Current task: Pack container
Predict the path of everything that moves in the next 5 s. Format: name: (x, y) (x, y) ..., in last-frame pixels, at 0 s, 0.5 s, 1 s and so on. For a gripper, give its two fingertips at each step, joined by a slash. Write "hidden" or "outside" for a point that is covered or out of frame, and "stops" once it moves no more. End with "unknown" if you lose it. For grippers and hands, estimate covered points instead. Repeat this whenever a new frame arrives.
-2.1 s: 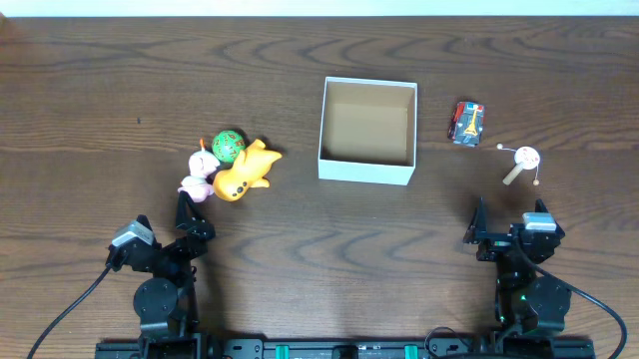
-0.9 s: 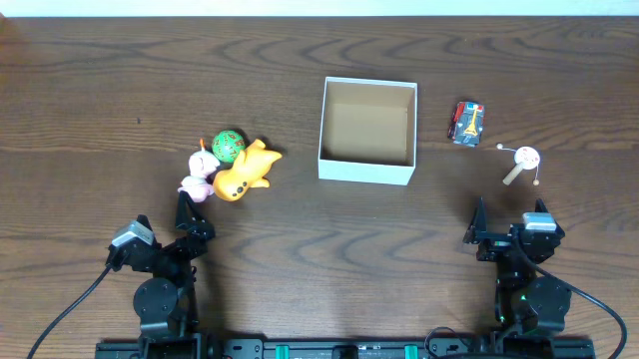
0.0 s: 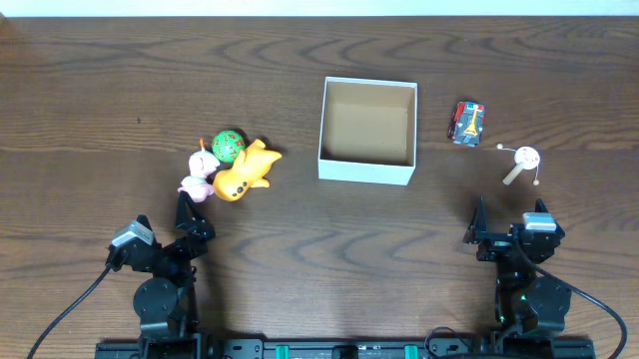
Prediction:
robot's left gripper: (145, 218)/(184, 195) (144, 218)/(184, 195) (144, 218)/(184, 195) (144, 218)/(184, 195) (145, 218)/(184, 195) (144, 218)/(184, 195) (140, 213)/(180, 191) (98, 149)/(154, 122) (126, 123)/(179, 103) (161, 136)/(210, 122) (207, 150)/(254, 151)

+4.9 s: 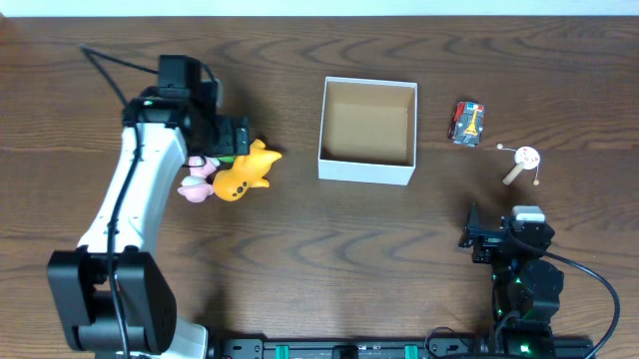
orange rubber animal toy: (246, 171) (246, 171) (246, 171) (246, 171) (249, 168) (263, 137) (305, 76) (331, 78) (335, 98) (340, 119) (335, 127)
robot's left gripper: (200, 146)/(247, 144) (216, 162)/(258, 168) (220, 168)/(257, 174) (224, 171)/(254, 176) (238, 174)/(240, 174) (249, 140)/(250, 140) (297, 69)/(298, 69) (335, 99)/(336, 99) (337, 117)/(338, 117) (335, 119)/(337, 119) (330, 129)/(331, 128)

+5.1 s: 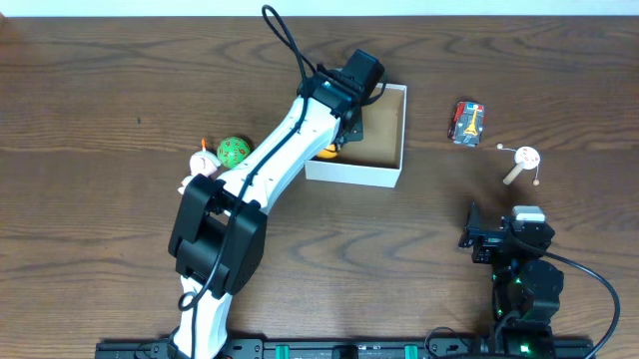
green patterned ball: (234, 153) (234, 153) (234, 153) (234, 153) (234, 153) (235, 153) (239, 157) (246, 144) (257, 104) (334, 75) (370, 105)
robot's left gripper: (328, 131)/(329, 131) (316, 134)/(332, 133) (307, 98)/(324, 99) (209, 111)/(225, 107) (209, 124)/(229, 121) (215, 137)/(236, 135) (215, 150)/(249, 147) (241, 152)/(244, 152) (259, 83)/(262, 83) (336, 58)/(340, 59) (380, 107)/(383, 108)

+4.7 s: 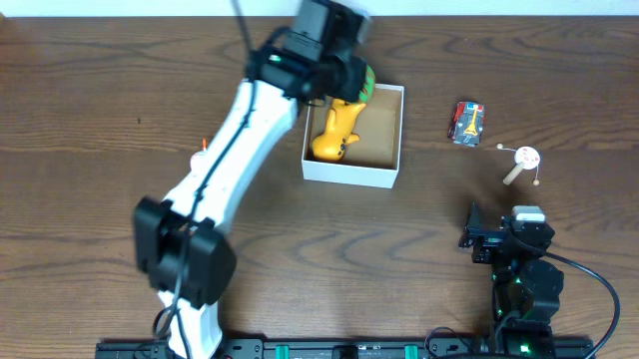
green patterned ball: (356, 84) (378, 119) (376, 113) (376, 120) (372, 134) (375, 141) (380, 146) stops
robot's left gripper: (358, 77)/(361, 78) (380, 110)/(383, 111) (369, 97)/(385, 106) (366, 93)/(390, 106) (353, 85)/(378, 97) (245, 64)/(278, 69) (185, 131)/(225, 126) (176, 166)/(213, 157) (178, 176)/(222, 172) stops

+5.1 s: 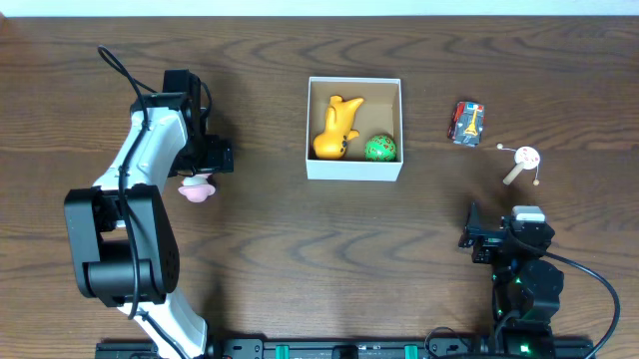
grey and red toy car: (466, 124) (466, 124) (466, 124) (466, 124) (466, 124) (466, 124) (466, 124) (466, 124) (463, 116) (450, 87) (407, 42)
robot's right gripper: (472, 204)/(525, 207) (472, 204)/(525, 207) (486, 189)/(541, 197) (497, 80)/(554, 87) (472, 60)/(513, 65) (436, 89)/(474, 90) (456, 96)/(492, 103) (461, 108)/(491, 116) (464, 113)/(486, 119) (439, 65)/(461, 66) (387, 23)/(408, 19)

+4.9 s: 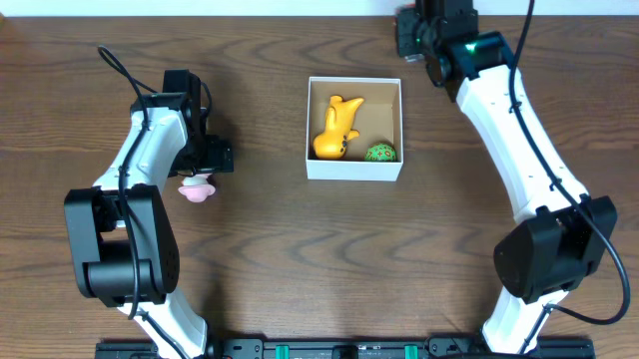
grey and red toy car: (415, 34) (374, 75) (372, 99) (377, 115) (377, 119) stops
robot's right gripper: (400, 18)/(421, 15) (350, 59)/(369, 53) (358, 80)/(378, 76) (365, 103)/(383, 99) (374, 95)/(392, 92) (371, 93)/(395, 89) (366, 86)/(396, 82) (361, 90)/(381, 85) (360, 94)/(363, 93) (353, 111)/(353, 111) (352, 122)/(352, 122)

